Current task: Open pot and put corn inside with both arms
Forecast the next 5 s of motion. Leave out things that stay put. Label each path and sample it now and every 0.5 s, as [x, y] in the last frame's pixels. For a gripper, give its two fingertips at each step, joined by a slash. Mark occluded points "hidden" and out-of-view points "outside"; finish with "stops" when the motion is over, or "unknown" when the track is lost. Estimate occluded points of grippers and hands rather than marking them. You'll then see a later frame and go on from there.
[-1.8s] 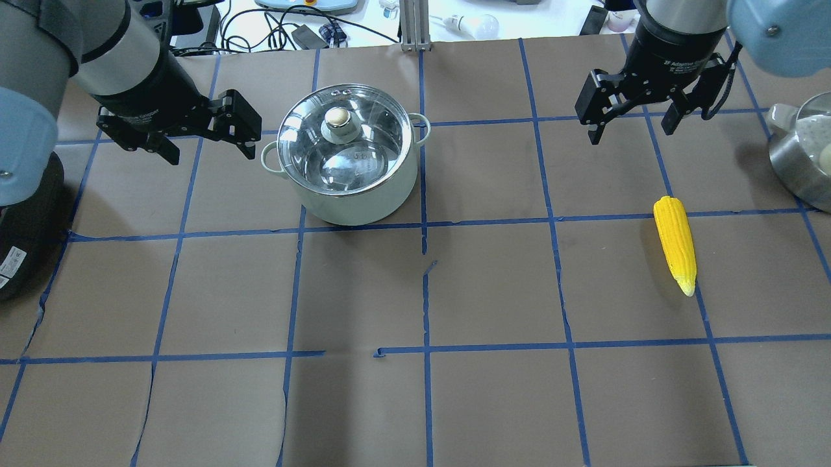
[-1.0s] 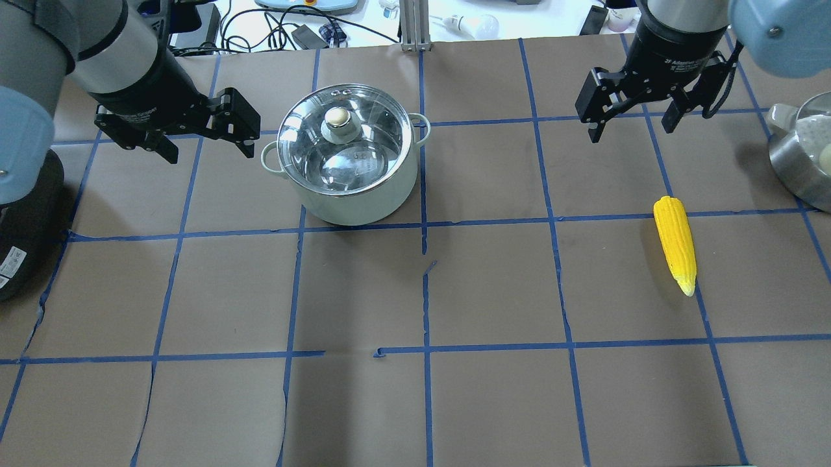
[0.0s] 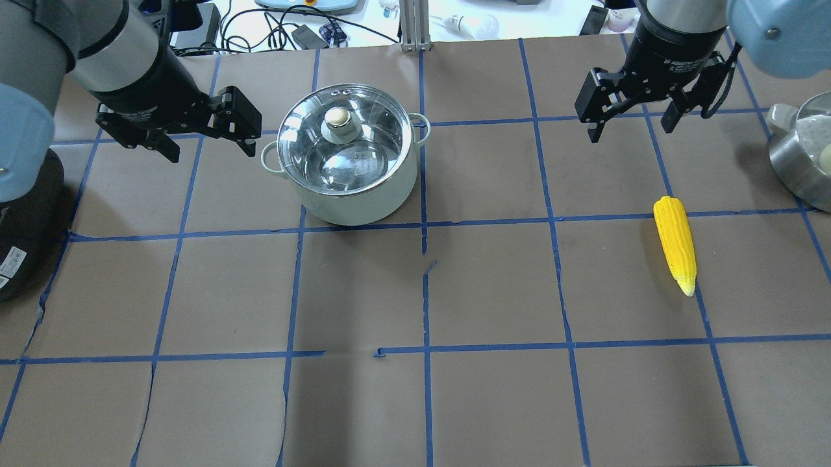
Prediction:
robot's left gripper: [182, 157]/[251, 151] [182, 157]/[251, 150] [181, 157]/[250, 151] [180, 158]/[250, 152] [180, 158]/[250, 152] [181, 160]/[250, 154] [186, 160]/[253, 154] [216, 130]/[279, 125] [262, 106]/[320, 102] [301, 109]/[353, 106] [315, 117]/[364, 114]

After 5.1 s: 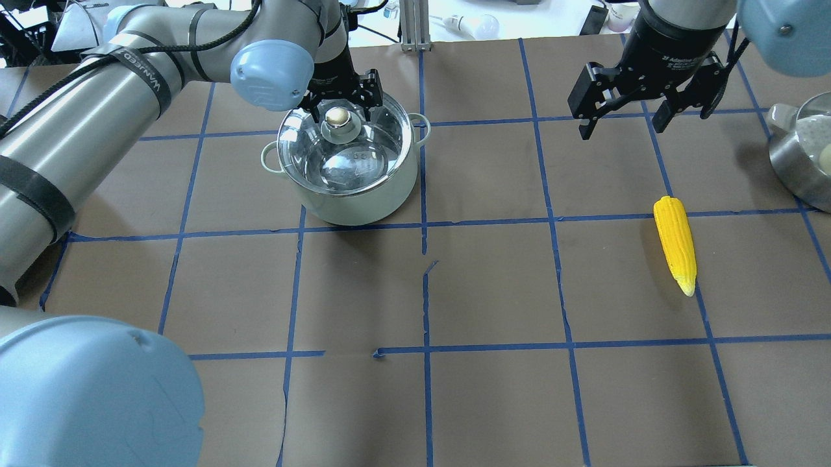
glass pot lid: [344, 139] [346, 138] [328, 122] [269, 123] [187, 145] [143, 169] [136, 178] stops
yellow corn cob: [675, 244] [675, 244] [675, 244] [675, 244] [675, 244] [675, 244] [675, 244] [675, 244] [677, 245] [681, 218] [622, 175]
robot's left gripper: [318, 118]/[366, 116] [329, 121]/[357, 120] [319, 106]/[347, 105] [254, 91]/[288, 90] [155, 118]/[192, 119] [113, 147]/[149, 148] [108, 154]/[144, 155] stops
robot's right gripper: [586, 133]/[653, 127] [587, 135]/[654, 129] [588, 133]/[655, 127] [618, 123]/[685, 120] [660, 147]/[725, 150] [677, 182]/[737, 188] [677, 211]/[731, 216] [664, 225]/[715, 229] [659, 228]/[704, 233] [672, 215]/[696, 218] [627, 126]/[654, 128]

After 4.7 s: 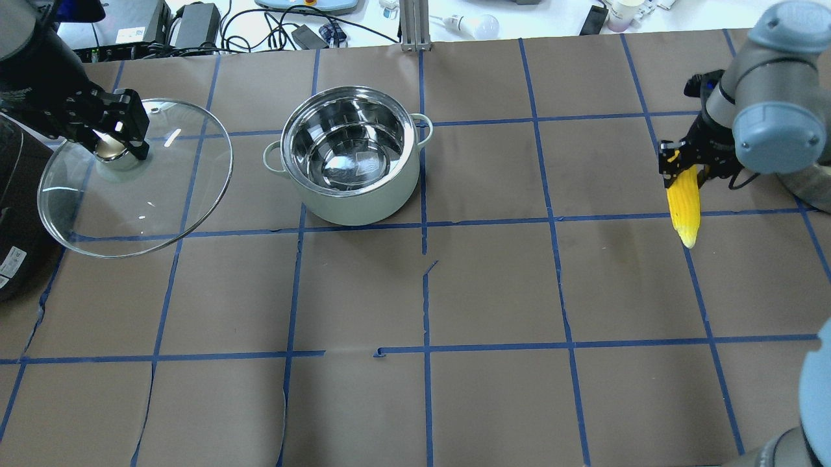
glass pot lid: [135, 178] [135, 178] [135, 178] [135, 178] [135, 178] [127, 178] [118, 178] [119, 177] [138, 176] [174, 206] [183, 212]
yellow corn cob: [683, 201] [578, 157] [474, 113] [400, 100] [356, 119] [349, 133] [349, 145] [349, 153] stops
robot's left gripper: [108, 154]/[144, 154] [108, 154]/[144, 154] [108, 154]/[144, 154] [107, 153]/[144, 154] [107, 153]/[144, 154] [107, 153]/[143, 153] [106, 153]/[143, 154] [87, 157]/[118, 157] [130, 163]/[154, 168] [162, 191]/[182, 197] [164, 193]/[187, 200]
robot's right gripper: [668, 182]/[693, 184] [581, 98]/[605, 98] [458, 71]/[478, 70] [371, 81]/[390, 81] [341, 99]/[359, 99] [323, 94]/[369, 94] [356, 80]/[408, 80] [494, 65]/[553, 67] [560, 114]/[624, 120] [562, 125]/[626, 132] [562, 124]/[626, 131]

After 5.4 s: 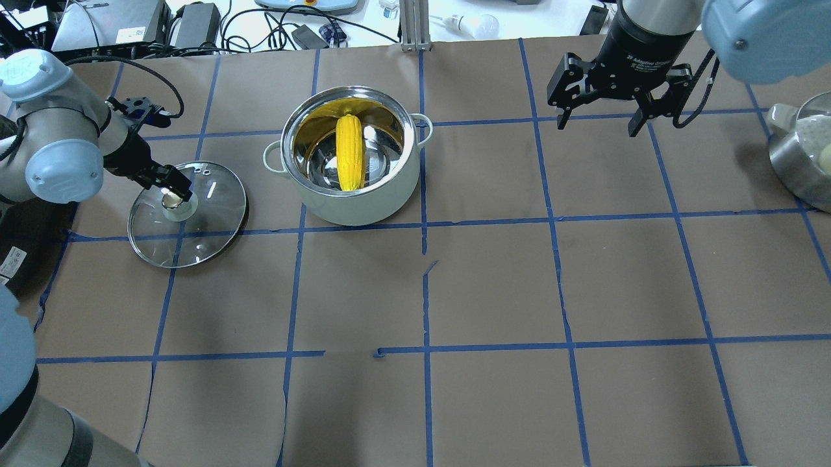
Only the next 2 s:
robot's left gripper: [143, 179]/[182, 188] [121, 142]/[173, 141] [138, 127]/[209, 125] [181, 138]/[251, 141] [191, 136]/[258, 140]
robot's right gripper: [566, 130]/[631, 137] [570, 151]/[638, 158] stops

